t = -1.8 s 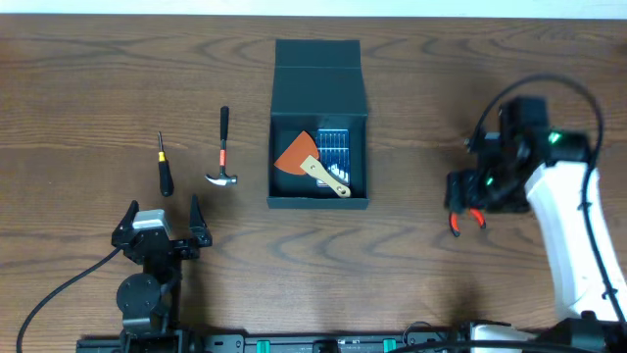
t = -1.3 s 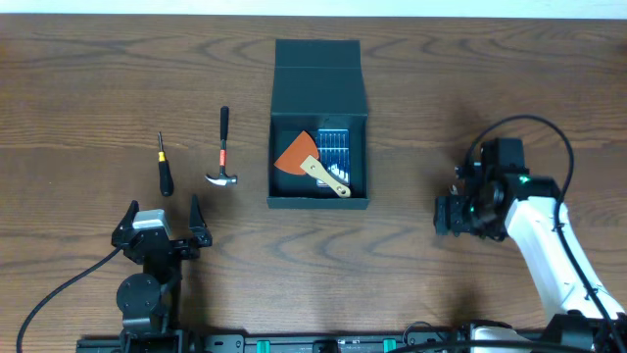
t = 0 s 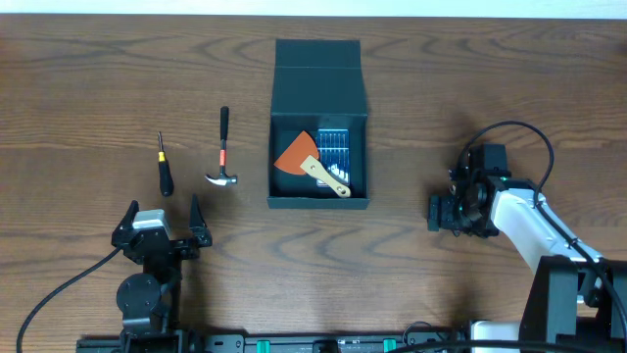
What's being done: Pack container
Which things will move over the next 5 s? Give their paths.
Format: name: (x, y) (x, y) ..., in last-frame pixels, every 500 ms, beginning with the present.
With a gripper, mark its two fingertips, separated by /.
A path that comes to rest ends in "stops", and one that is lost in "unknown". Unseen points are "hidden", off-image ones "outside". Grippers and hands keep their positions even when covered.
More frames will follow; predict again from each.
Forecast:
red-handled pliers: hidden (465, 210) (465, 210) (465, 210) (465, 209) (464, 209) (465, 194) (466, 179) (455, 160) (396, 125) (361, 132)
robot's right gripper: (431, 220)/(470, 224) (432, 215)/(467, 219) (438, 212)/(466, 216) (443, 212)/(460, 215) (447, 213)/(455, 214) (448, 213)/(452, 214) (449, 213)/(452, 214) (451, 198)/(454, 198) (444, 158)/(447, 158) (384, 125)/(387, 124) (355, 131)/(357, 130)

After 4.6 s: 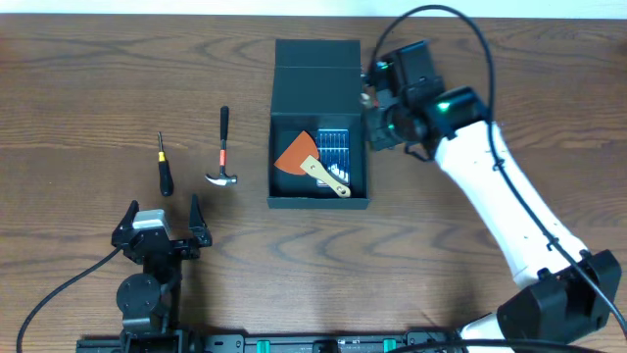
red-handled pliers: (384, 118) (355, 136) (331, 152) (332, 163) (335, 166) stops
robot's left gripper: (138, 202)/(193, 197) (139, 202)/(193, 197) (139, 202)/(193, 197) (138, 202)/(193, 197) (138, 202)/(193, 197) (138, 202)/(193, 197) (139, 202)/(193, 197) (138, 202)/(193, 197) (138, 202)/(193, 197) (146, 214)/(198, 207) (158, 158)/(208, 151)
robot's right gripper: (372, 125)/(375, 124) (353, 133)/(356, 132) (327, 160)/(330, 159) (327, 173)/(329, 172) (317, 175)/(336, 166) (306, 134)/(332, 123) (429, 63)/(483, 68) (455, 63)/(508, 72) stops

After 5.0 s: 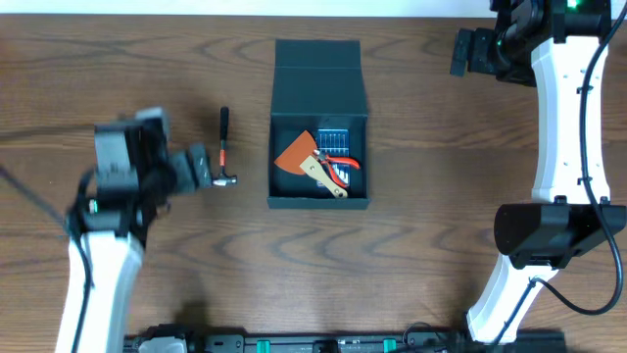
robot's left gripper: (158, 158)/(208, 151) (182, 147)/(228, 144) (193, 173)/(238, 172) (192, 174)/(236, 174) (194, 175)/(237, 175) (195, 176)/(238, 179) (201, 178)/(243, 183) stops

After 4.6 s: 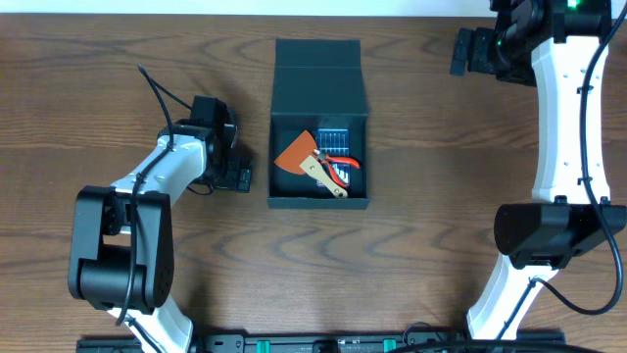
small claw hammer with black and orange handle: hidden hidden hidden hidden hidden hidden hidden hidden hidden (215, 100) (254, 115)
robot's left gripper: (201, 176)/(243, 183) (203, 176)/(241, 183) (206, 176)/(238, 182) (206, 177)/(238, 182) (209, 177)/(235, 181) (209, 177)/(235, 181) (209, 176)/(235, 180) (207, 169)/(234, 173) (197, 148)/(226, 152) (204, 137)/(234, 143) (252, 144)/(279, 159)

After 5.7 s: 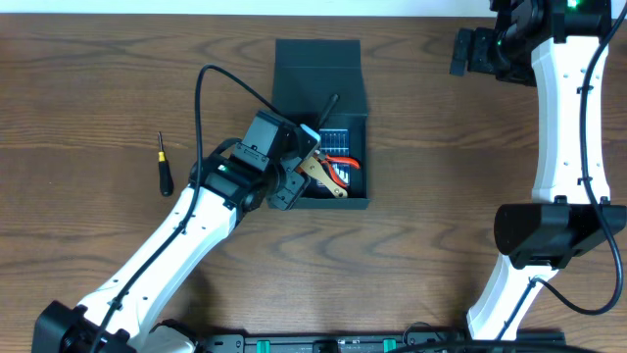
small claw hammer with black and orange handle: (310, 135) (311, 145) (313, 154) (316, 151) (316, 150) (317, 152) (320, 164) (331, 193) stops
robot's left gripper: (279, 163)/(302, 183) (281, 175)/(302, 194) (283, 179)/(303, 198) (287, 173)/(307, 192) (287, 172)/(307, 192) (287, 172)/(307, 192) (282, 169)/(308, 194) (289, 145)/(315, 169) (274, 116)/(304, 137) (319, 145)/(342, 169) (350, 179)/(368, 204)

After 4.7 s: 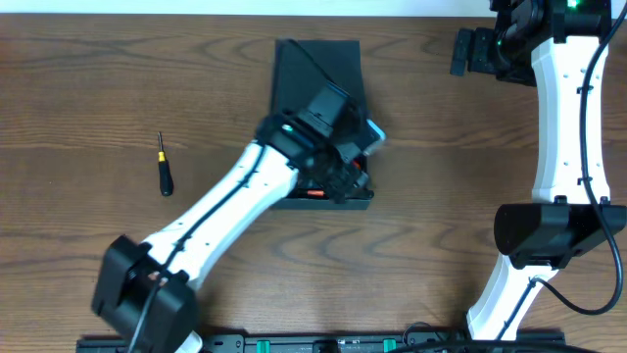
small claw hammer with black and orange handle: (331, 193) (331, 193) (331, 193) hidden hidden hidden (327, 179) (323, 177) (321, 177) (316, 172) (311, 167)
robot's left gripper: (341, 165)/(361, 191) (359, 184)/(375, 208) (374, 198)/(381, 209) (384, 215)/(387, 219) (376, 207)/(379, 211) (379, 197)/(382, 201) (361, 178)/(364, 182) (350, 162)/(353, 165) (351, 161)/(353, 164) (347, 172)/(349, 174) (335, 150)/(345, 159)

